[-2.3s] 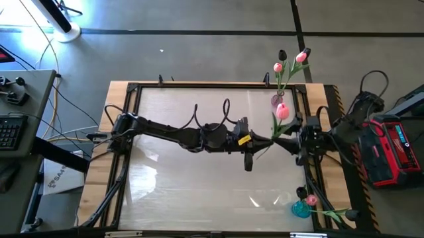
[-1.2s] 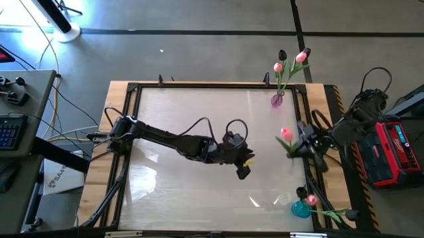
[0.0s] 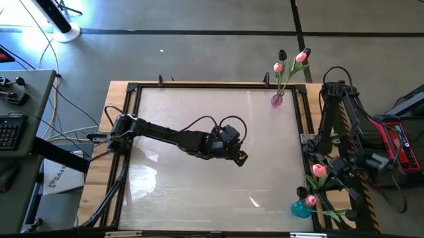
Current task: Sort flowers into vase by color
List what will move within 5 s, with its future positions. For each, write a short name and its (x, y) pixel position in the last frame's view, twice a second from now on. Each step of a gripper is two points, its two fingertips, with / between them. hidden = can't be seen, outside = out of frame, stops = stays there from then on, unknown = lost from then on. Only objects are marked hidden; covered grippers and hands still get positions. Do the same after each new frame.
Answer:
pink tulip with green leaves: (317, 180) (315, 188) (315, 193) (325, 214) (333, 224) stops
robot's left gripper: (240, 140)/(242, 142) (241, 141)/(243, 143) (241, 145)/(243, 147) (242, 147)/(243, 150) (256, 149)/(257, 151) (259, 141)/(259, 144) (260, 123)/(260, 123) (249, 117)/(249, 117) (226, 85)/(226, 85) (226, 79)/(226, 79) (226, 75)/(226, 75)
robot's right gripper: (315, 191)/(315, 191) (313, 198)/(312, 198) (316, 205)/(312, 199) (338, 218)/(328, 210) (369, 218)/(350, 212) (323, 174)/(313, 164) (300, 129)/(300, 128) (299, 110)/(299, 110) (296, 117)/(296, 117) (301, 118)/(301, 118) (298, 108)/(298, 108)

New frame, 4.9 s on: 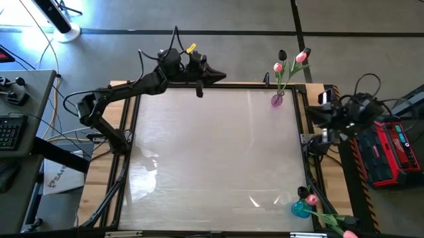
robot's left gripper: (226, 76)/(226, 76) (224, 85)/(224, 85) (203, 97)/(203, 97) (197, 106)/(197, 106) (184, 111)/(184, 111) (181, 113)/(181, 113) (177, 120)/(177, 120) (170, 121)/(170, 121) (169, 127)/(169, 127) (169, 131)/(169, 131) (172, 133)/(172, 133)
robot's right gripper: (306, 108)/(306, 108) (291, 107)/(291, 107) (281, 120)/(281, 120) (280, 118)/(280, 118) (274, 125)/(274, 125) (265, 127)/(265, 127) (269, 125)/(269, 125) (274, 119)/(274, 119) (270, 123)/(270, 123) (267, 124)/(267, 124) (266, 127)/(266, 127)

